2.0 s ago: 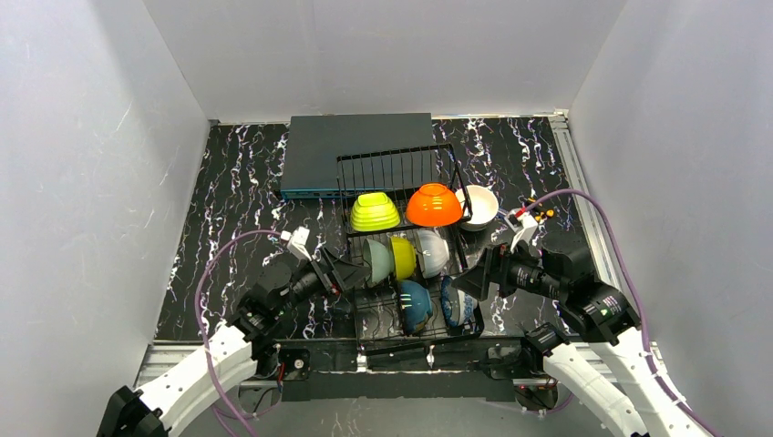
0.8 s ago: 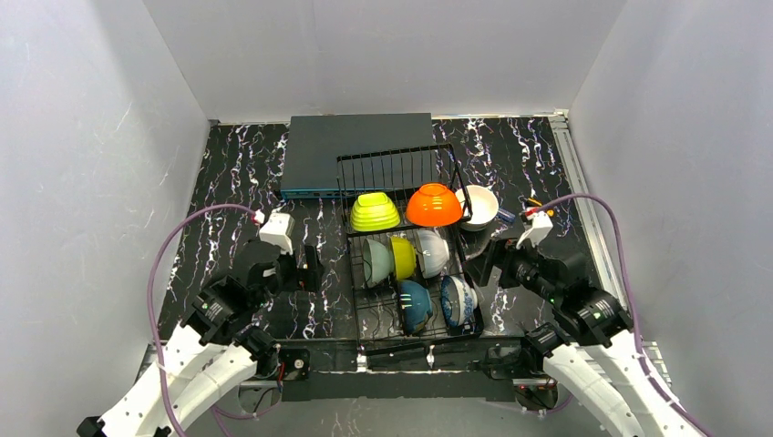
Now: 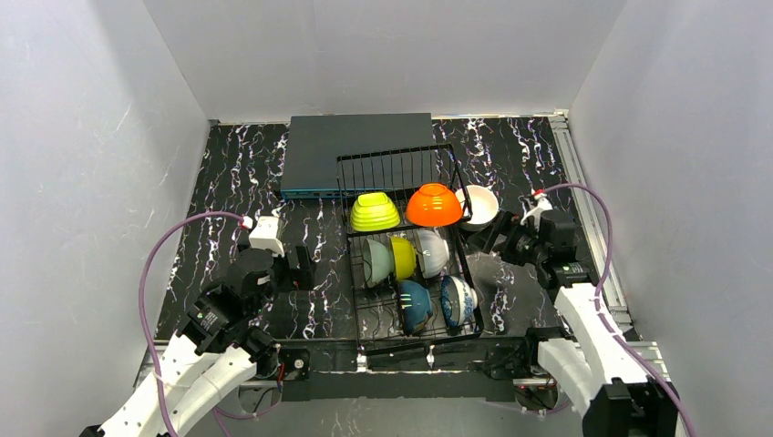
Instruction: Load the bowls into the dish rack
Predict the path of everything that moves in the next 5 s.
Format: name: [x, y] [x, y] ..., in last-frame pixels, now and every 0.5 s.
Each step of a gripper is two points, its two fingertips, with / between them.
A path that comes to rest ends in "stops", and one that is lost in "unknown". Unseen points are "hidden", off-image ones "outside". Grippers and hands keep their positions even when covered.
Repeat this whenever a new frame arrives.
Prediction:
beige bowl with white interior: [476, 208] [475, 208] [475, 208] [475, 207] [475, 205] [475, 204] [478, 201] [490, 199] [494, 194] [492, 222] [473, 243]
robot's left gripper: [278, 261]/[316, 263] [278, 261]/[316, 263] [278, 260]/[316, 263] [279, 260]/[316, 262] [278, 260]/[316, 263] [279, 260]/[316, 263] [278, 260]/[316, 263] [278, 260]/[316, 262] [283, 260]/[320, 264] [320, 261]/[347, 279] [347, 266]/[361, 298]
robot's right gripper: [470, 238]/[492, 246] [484, 219]/[505, 236] [488, 209]/[498, 216] [490, 209]/[495, 213] [493, 205]/[495, 206] [494, 202]/[496, 203] [497, 198]/[500, 198] [512, 199]/[515, 200] [520, 194]/[523, 195] [516, 219]/[519, 220] [495, 238]/[498, 238]

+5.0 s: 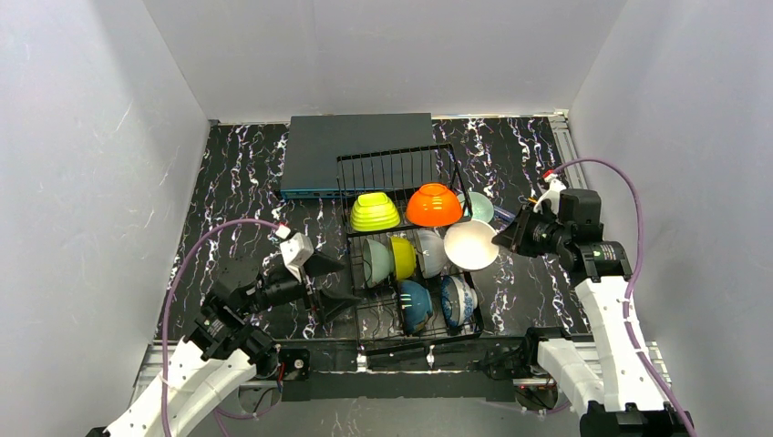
beige bowl with white interior: [471, 245] [460, 249] [447, 261] [433, 273] [430, 273] [428, 273] [421, 272] [407, 271] [378, 276] [354, 288] [352, 304]
robot's left gripper: [348, 267]/[361, 299] [393, 272]/[395, 318] [422, 284]/[414, 324] [426, 288]/[418, 311] [422, 291]/[416, 305] [417, 295]/[415, 299] [412, 298]/[411, 300] [406, 292]/[405, 295] [389, 293]/[389, 296] [359, 312]/[360, 315] [363, 322]/[365, 323]
robot's right gripper: [494, 238]/[497, 239] [482, 243]/[484, 244] [463, 258]/[466, 258] [453, 263]/[455, 264] [452, 264]/[454, 264] [450, 262]/[452, 262] [443, 259]/[458, 260] stops

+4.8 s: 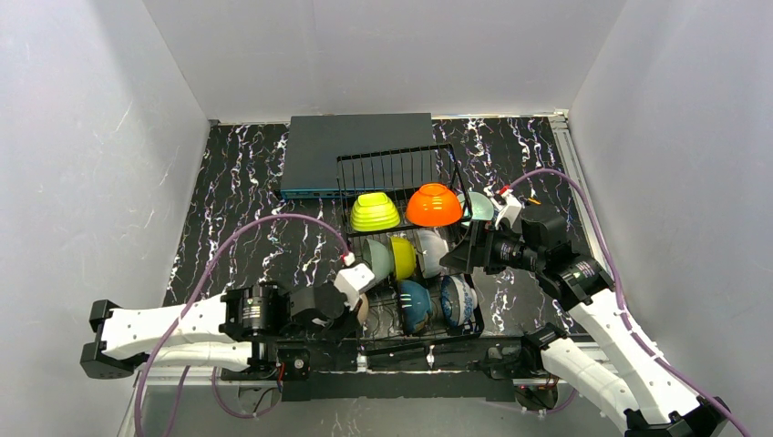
beige bowl with white interior: [344, 304] [365, 304] [385, 303] [388, 302] [386, 304] [384, 306] [385, 304] [385, 300] [384, 294] stops
robot's left gripper: [357, 322]/[359, 323] [377, 315]/[378, 316] [397, 311]/[398, 313] [395, 309]/[396, 310] [392, 306]/[392, 307] [389, 309]/[390, 310] [393, 306]/[394, 306] [388, 300]/[389, 300] [383, 301]/[384, 301] [390, 298]/[391, 299] [383, 303]/[385, 305]
robot's right gripper: [441, 259]/[462, 259] [441, 260]/[462, 259] [440, 260]/[462, 259] [440, 261]/[462, 260] [440, 264]/[462, 263] [441, 265]/[462, 263] [440, 266]/[462, 264] [441, 267]/[461, 264] [438, 268]/[455, 260] [438, 270]/[449, 255] [441, 278]/[446, 250]

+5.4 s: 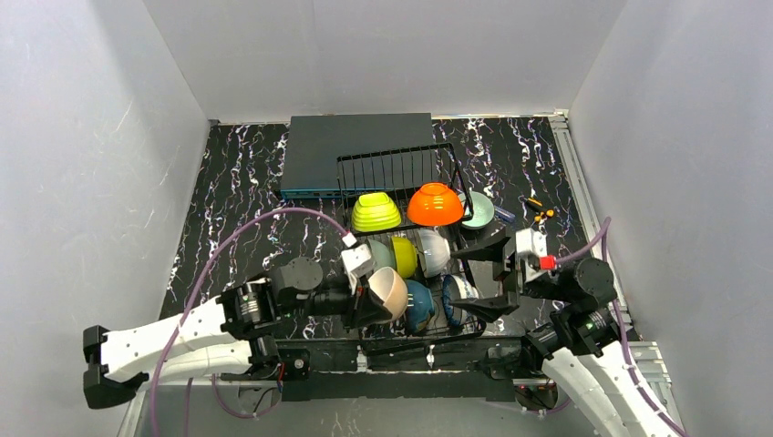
beige bowl with white interior: [385, 295] [408, 303] [422, 309] [429, 309] [434, 306] [434, 299] [431, 289] stops
robot's left gripper: [391, 312]/[392, 314] [416, 319]/[416, 321] [422, 322]/[422, 323] [433, 317]/[433, 318] [438, 312]/[438, 314] [435, 310]/[434, 314] [407, 285]/[411, 313] [401, 276]/[415, 318] [414, 268]/[430, 307] [419, 269]/[434, 301] [420, 274]/[434, 304]
robot's right gripper: [448, 298]/[450, 255] [451, 321]/[443, 275] [450, 318]/[441, 273] [451, 325]/[437, 281] [449, 320]/[437, 282] [448, 317]/[436, 283] [447, 317]/[435, 283] [438, 297]/[435, 265] stops

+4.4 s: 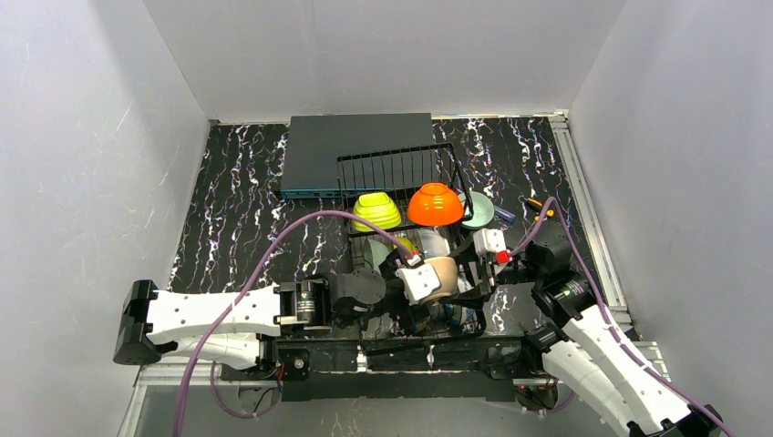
beige bowl with white interior: [435, 279] [435, 284] [432, 298] [438, 327] [447, 358] [460, 409] [440, 415] stops
robot's left gripper: [420, 268]/[434, 301] [419, 272]/[434, 302] [408, 299]/[413, 327] [417, 316]/[419, 331] [411, 309]/[415, 328] [412, 305]/[421, 335] [427, 343]/[415, 381] [429, 367]/[406, 392] [427, 342]/[406, 369] [418, 316]/[403, 349] [421, 334]/[398, 361]
robot's right gripper: [438, 298]/[434, 265] [438, 300]/[434, 267] [443, 316]/[433, 283] [446, 319]/[435, 287] [441, 303]/[441, 303] [443, 295]/[442, 292] [446, 278]/[447, 268] [446, 276]/[448, 265] [445, 277]/[448, 264] stops

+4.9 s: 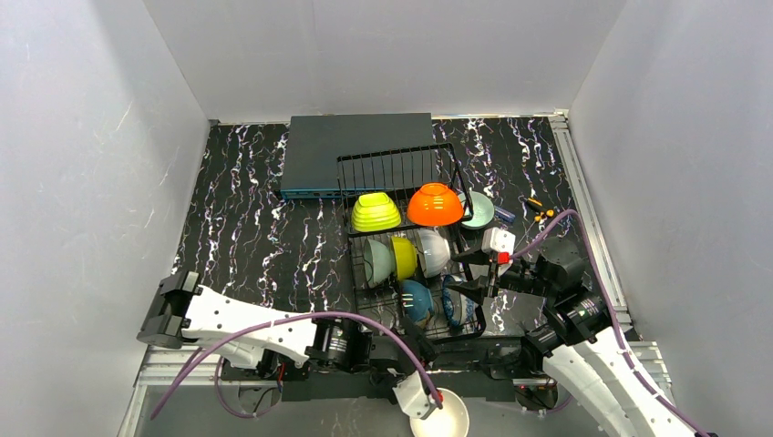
robot's left gripper: [420, 333]/[397, 360] [418, 309]/[402, 346] [387, 272]/[409, 317] [373, 290]/[393, 335] [384, 254]/[410, 287] [348, 198]/[378, 213] [299, 208]/[334, 204] [289, 282]/[321, 271] [307, 303]/[336, 291] [321, 297]/[347, 288] [344, 308]/[364, 311]
robot's right gripper: [444, 283]/[450, 258] [444, 284]/[450, 257] [443, 284]/[455, 249] [443, 290]/[453, 254] [443, 291]/[453, 256] [443, 292]/[453, 256] [443, 278]/[460, 256] [443, 299]/[460, 291] [452, 329]/[467, 324] [449, 327]/[466, 326] [433, 315]/[451, 312]

